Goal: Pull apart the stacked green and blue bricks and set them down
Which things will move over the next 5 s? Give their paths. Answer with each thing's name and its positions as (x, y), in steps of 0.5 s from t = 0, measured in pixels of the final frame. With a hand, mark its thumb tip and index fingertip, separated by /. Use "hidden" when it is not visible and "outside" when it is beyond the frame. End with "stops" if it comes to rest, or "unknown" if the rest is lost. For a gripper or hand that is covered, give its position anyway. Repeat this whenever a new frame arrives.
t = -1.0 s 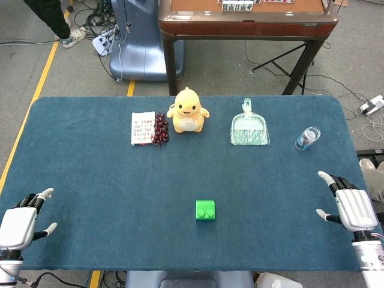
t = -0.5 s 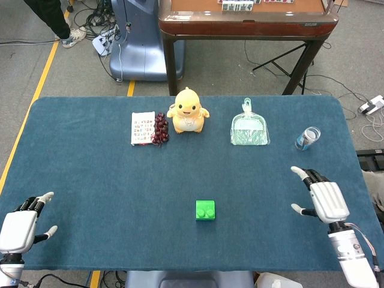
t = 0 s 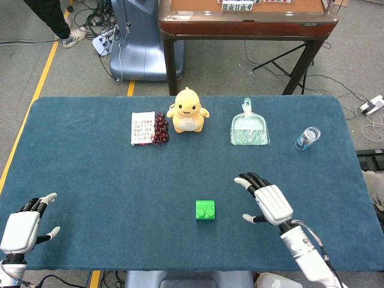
green brick: (205, 210) (205, 210) (205, 207) (205, 203) (205, 203) (205, 203) (211, 181) (196, 176) (182, 178) (176, 178) (171, 180)
blue brick: (205, 212) (205, 212) (205, 210) (205, 206) (205, 206) (205, 206) (206, 183) (191, 178) (176, 180) stops
left robot hand: (59, 228)/(56, 194) (59, 228)/(55, 195) (59, 229)/(56, 196) (62, 229)/(60, 197) (64, 229)/(62, 197) (67, 226)/(65, 195) (97, 206)/(96, 174) (146, 199)/(150, 168) (167, 196)/(169, 164) (171, 197)/(172, 164) (170, 193)/(171, 162)
right robot hand: (243, 215)/(235, 179) (222, 221)/(210, 188) (211, 218)/(199, 185) (209, 212)/(200, 188) (209, 212)/(202, 192) (209, 212)/(203, 191) (214, 193)/(209, 169) (200, 188)/(194, 164) (186, 190)/(181, 166) (179, 190)/(174, 164) (175, 192)/(170, 167)

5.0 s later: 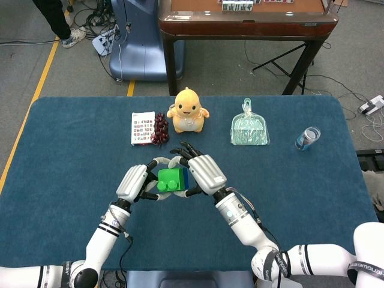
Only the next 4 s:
green brick: (171, 180) (169, 181) (167, 179) (168, 179) (169, 178) (183, 175) (210, 165) (220, 155) (217, 152)
blue brick: (178, 179) (176, 179) (174, 179) (172, 180) (169, 181) (168, 186) (175, 178) (191, 153) (200, 146)
left robot hand: (170, 193)/(171, 162) (172, 195)/(169, 164) (171, 194)/(168, 163) (171, 194)/(167, 165) (170, 193)/(166, 166) (168, 197)/(166, 172) (166, 202)/(169, 171) (143, 198)/(145, 157) (111, 194)/(109, 155)
right robot hand: (175, 192)/(170, 167) (173, 193)/(167, 168) (171, 192)/(166, 167) (171, 192)/(167, 167) (173, 191)/(168, 166) (187, 187)/(183, 162) (212, 182)/(210, 151) (235, 182)/(234, 140) (254, 183)/(253, 141)

